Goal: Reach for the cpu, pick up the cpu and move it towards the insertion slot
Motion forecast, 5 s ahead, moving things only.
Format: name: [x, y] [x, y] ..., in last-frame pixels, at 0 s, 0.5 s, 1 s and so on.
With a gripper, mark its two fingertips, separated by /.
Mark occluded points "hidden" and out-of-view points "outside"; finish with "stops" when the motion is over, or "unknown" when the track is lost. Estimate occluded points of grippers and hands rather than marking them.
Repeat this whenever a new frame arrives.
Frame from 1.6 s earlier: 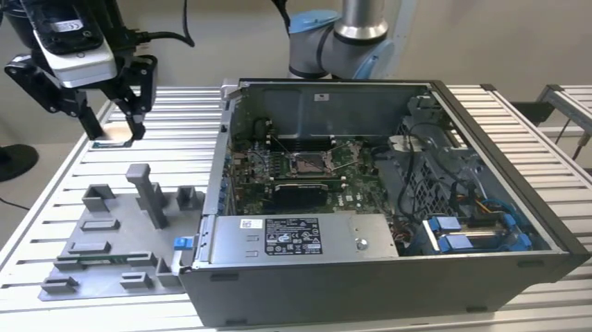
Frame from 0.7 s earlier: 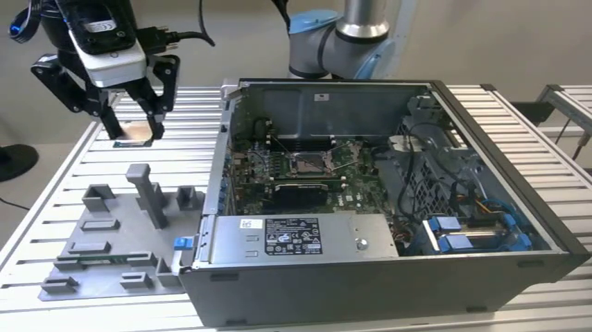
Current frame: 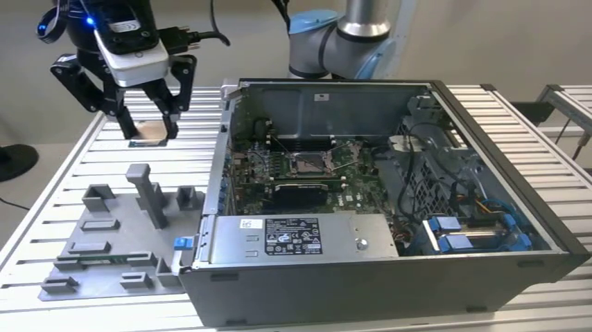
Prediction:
square CPU chip: [150, 133] [160, 133] [171, 133] [181, 133] [191, 132] [201, 132] [211, 132] [221, 132] [230, 131] [240, 131] [249, 131]
gripper: [162, 134]/[162, 134] [172, 134]/[172, 134] [182, 134]/[182, 134] [192, 133]/[192, 133] [202, 133]/[202, 133] [212, 133]/[212, 133] [222, 133]/[222, 133] [231, 132]/[231, 132] [240, 132]/[240, 132] [249, 132]/[249, 132] [257, 132]/[257, 132]

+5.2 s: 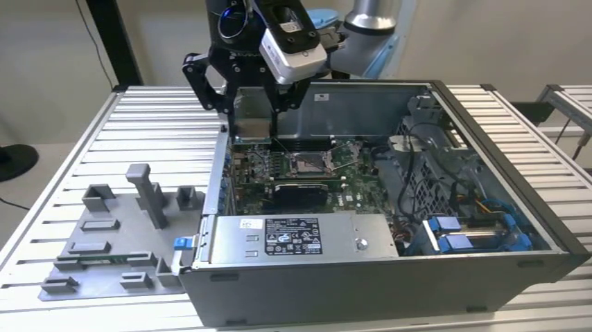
square CPU chip: [253, 131] [262, 131] [270, 131] [278, 131] [284, 131] [291, 131] [295, 131] [299, 131] [308, 131] [320, 131] [325, 131]
gripper: [261, 132]/[261, 132] [270, 131]/[270, 131] [278, 131]/[278, 131] [285, 131]/[285, 131] [292, 131]/[292, 131] [298, 131]/[298, 131] [301, 131]/[301, 131] [303, 131]/[303, 131] [313, 131]/[313, 131] [325, 132]/[325, 132] [333, 132]/[333, 132]

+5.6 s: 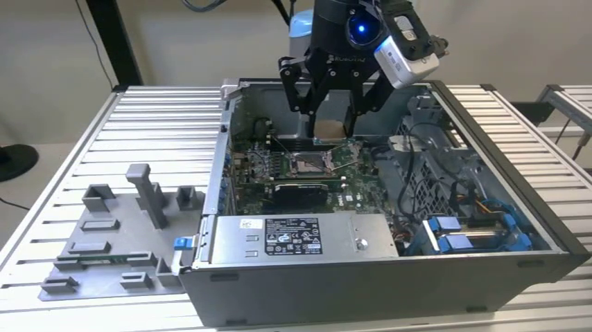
square CPU chip: [329, 132] [329, 132] [329, 131] [328, 130] [328, 127] [327, 124] [326, 121] [326, 119] [325, 117] stops
gripper: [333, 133]/[333, 133] [333, 133]/[333, 133] [333, 133]/[333, 133] [333, 132]/[333, 132] [332, 129]/[332, 129] [331, 126]/[331, 126] [330, 123]/[330, 123] [330, 121]/[330, 121] [329, 119]/[329, 119] [328, 117]/[328, 117] [328, 115]/[328, 115]

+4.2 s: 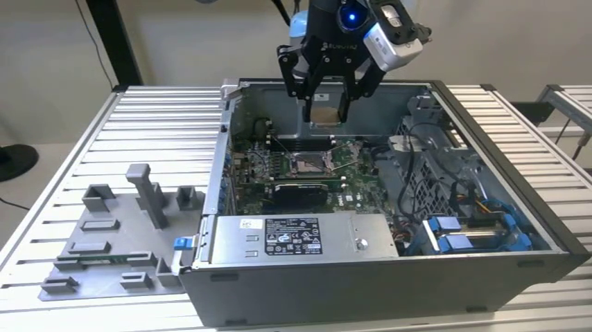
square CPU chip: [325, 116] [324, 114] [323, 112] [322, 110] [322, 108] [321, 106] [321, 104] [321, 103] [320, 101] [320, 98] [319, 94]
gripper: [329, 119]/[329, 119] [328, 116]/[328, 116] [327, 114]/[327, 114] [327, 112]/[327, 112] [326, 109]/[326, 109] [325, 107]/[325, 107] [325, 105]/[325, 105] [324, 104]/[324, 104] [324, 103]/[324, 103] [323, 102]/[323, 102] [322, 98]/[322, 98]

